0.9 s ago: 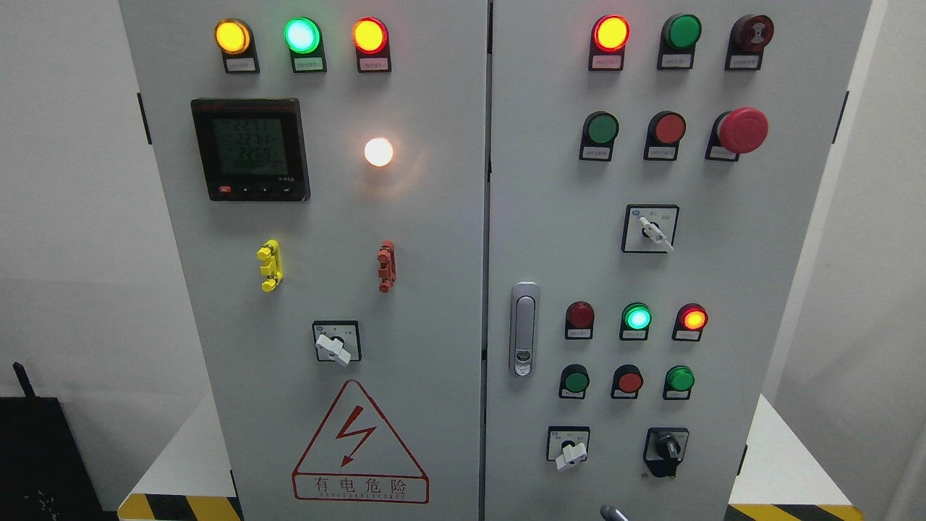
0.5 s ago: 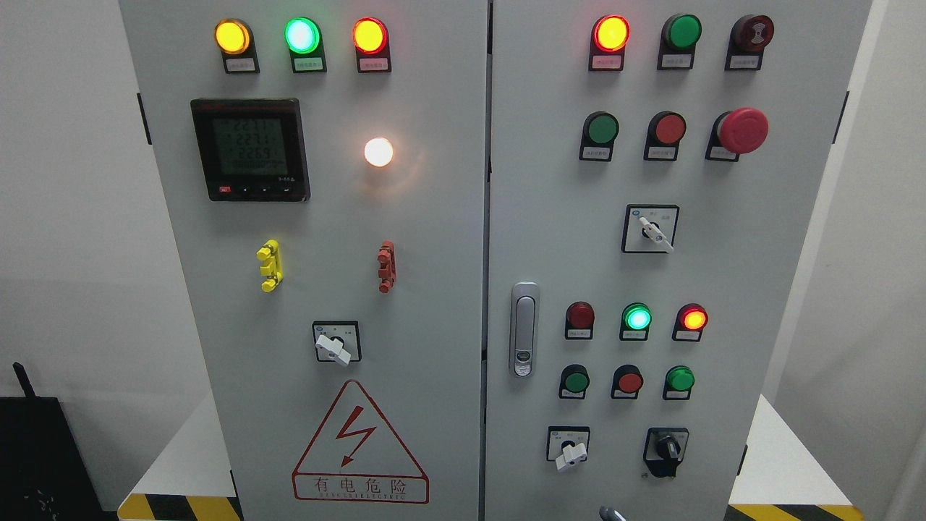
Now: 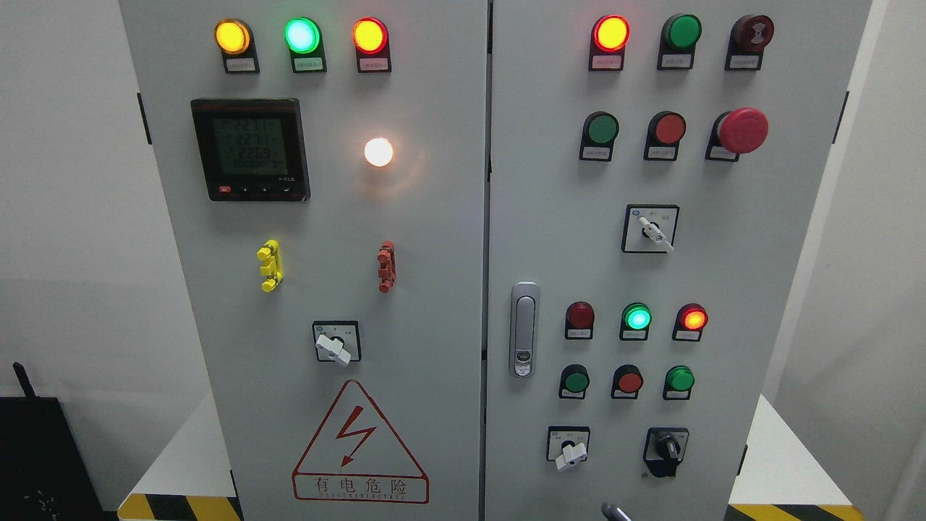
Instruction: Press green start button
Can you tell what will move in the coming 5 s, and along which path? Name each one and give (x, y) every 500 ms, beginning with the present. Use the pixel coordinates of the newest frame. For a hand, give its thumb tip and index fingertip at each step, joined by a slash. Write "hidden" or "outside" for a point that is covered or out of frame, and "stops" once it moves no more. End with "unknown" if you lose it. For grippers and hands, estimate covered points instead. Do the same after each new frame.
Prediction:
robot hand: (579, 520)/(605, 507) (582, 520)/(612, 488) (584, 520)/(621, 466) (584, 520)/(625, 447) (583, 512)/(616, 432) (580, 493)/(607, 411) (574, 470)/(599, 394) (566, 461)/(586, 388) (560, 458)/(577, 386) stops

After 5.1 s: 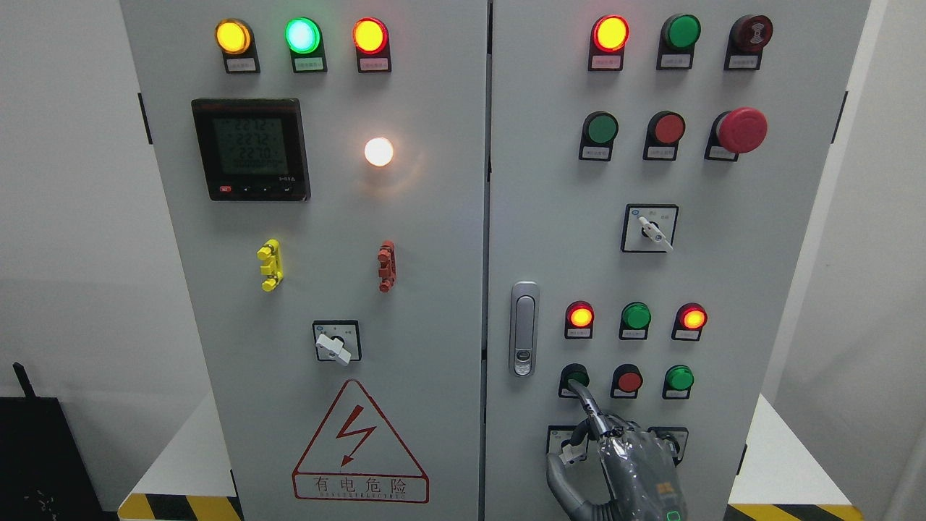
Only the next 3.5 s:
robot hand: (553, 456)/(572, 382) (559, 453)/(577, 381) (564, 454)/(580, 385) (579, 459)/(594, 392) (599, 470)/(619, 403) (616, 488)/(638, 420) (632, 501)/(640, 434) (637, 507)/(632, 437)

